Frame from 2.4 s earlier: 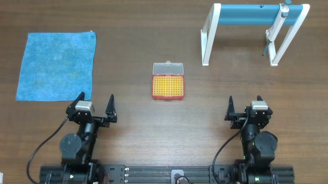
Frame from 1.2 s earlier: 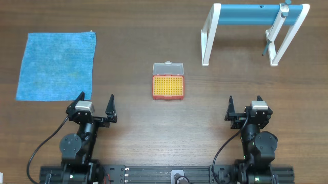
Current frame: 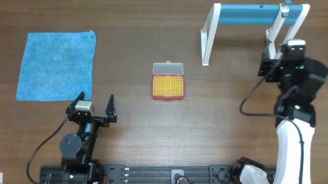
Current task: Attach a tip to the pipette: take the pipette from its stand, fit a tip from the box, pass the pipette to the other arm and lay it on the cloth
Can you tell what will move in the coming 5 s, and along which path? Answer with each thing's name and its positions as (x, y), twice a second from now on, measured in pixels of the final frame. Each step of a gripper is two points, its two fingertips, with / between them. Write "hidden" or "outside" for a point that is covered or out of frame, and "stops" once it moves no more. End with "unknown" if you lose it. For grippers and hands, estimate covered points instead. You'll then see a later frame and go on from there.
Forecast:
white and blue pipette: (277, 26) (277, 26) (277, 26) (277, 26) (277, 26) (256, 33) (204, 53) (173, 65) (163, 67) stops
robot's right gripper: (266, 51)/(294, 52) (268, 40)/(291, 38) (264, 33)/(286, 32) (266, 27)/(282, 27) (271, 27)/(277, 27) (276, 24)/(278, 24) (203, 42)/(205, 40) (161, 74)/(162, 72) (160, 69)/(161, 67) (163, 69)/(164, 67) (162, 71)/(163, 69)

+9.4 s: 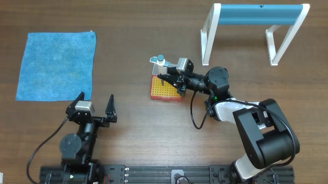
white and blue pipette: (161, 68) (162, 68) (162, 68) (161, 70) (161, 48) (159, 32) (158, 34) (155, 45) (143, 65) (137, 63) (137, 60)
yellow pipette tip: (163, 86) (163, 87) (163, 87) (163, 87) (165, 73) (162, 62) (161, 64) (158, 73) (149, 94) (142, 90) (142, 97)
robot's left gripper: (84, 90)/(111, 93) (84, 90)/(111, 93) (84, 90)/(111, 93) (84, 90)/(111, 93) (84, 90)/(111, 93) (84, 90)/(111, 93) (90, 89)/(116, 94) (102, 59)/(127, 75) (146, 50)/(143, 88) (150, 58)/(150, 67) (149, 52)/(149, 57)
robot's right gripper: (160, 72)/(160, 70) (161, 73)/(161, 71) (161, 73)/(161, 71) (161, 73)/(161, 72) (159, 54)/(160, 51) (158, 40)/(159, 38) (158, 40)/(159, 38) (154, 53)/(154, 50) (142, 75)/(141, 72) (136, 72)/(136, 70) (143, 74)/(144, 52)

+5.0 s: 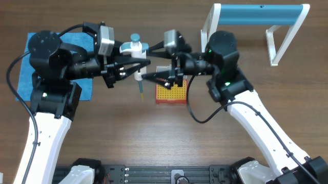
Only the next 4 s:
white and blue pipette: (137, 60) (111, 81) (73, 56) (68, 49) (66, 46) (73, 53) (79, 56) (82, 57) (82, 57)
yellow pipette tip: (142, 97) (121, 125) (84, 105) (73, 93) (68, 85) (75, 91) (78, 92) stops
robot's left gripper: (149, 52)/(149, 57) (112, 62)/(116, 61) (73, 42)/(78, 41) (51, 40)/(56, 40) (64, 28)/(68, 28) (72, 42)/(76, 42) (64, 42)/(85, 38) outside/(25, 64) (19, 139)/(66, 135)
robot's right gripper: (143, 74)/(144, 52) (219, 46)/(238, 38) (251, 119)/(282, 114) (232, 95)/(255, 90) (227, 97)/(248, 92) stops

